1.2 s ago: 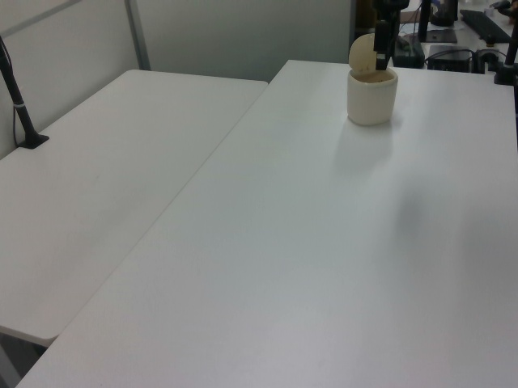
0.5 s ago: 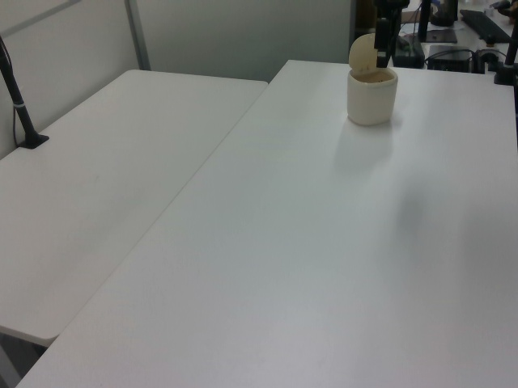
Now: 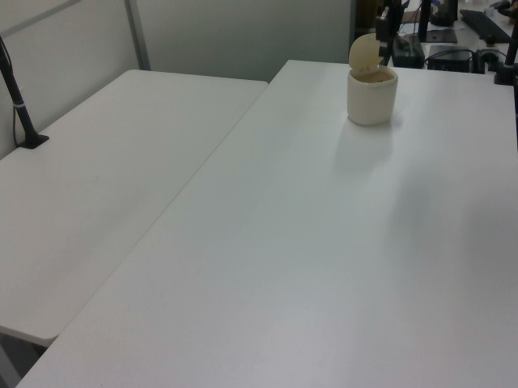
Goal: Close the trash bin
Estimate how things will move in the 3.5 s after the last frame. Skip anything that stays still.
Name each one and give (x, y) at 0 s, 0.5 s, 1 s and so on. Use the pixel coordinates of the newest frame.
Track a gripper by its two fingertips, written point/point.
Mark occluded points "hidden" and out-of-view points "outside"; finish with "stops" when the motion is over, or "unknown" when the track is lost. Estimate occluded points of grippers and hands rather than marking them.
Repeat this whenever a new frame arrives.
small white trash bin: (372, 84) (372, 84) (372, 84) (372, 84) (372, 86) (372, 92) stops
gripper: (387, 54)/(384, 58) (379, 32)/(378, 32) (373, 14)/(372, 14) (368, 25)/(368, 25) (368, 35)/(368, 35) (374, 62)/(374, 62) (375, 76)/(374, 76) (373, 76)/(373, 76)

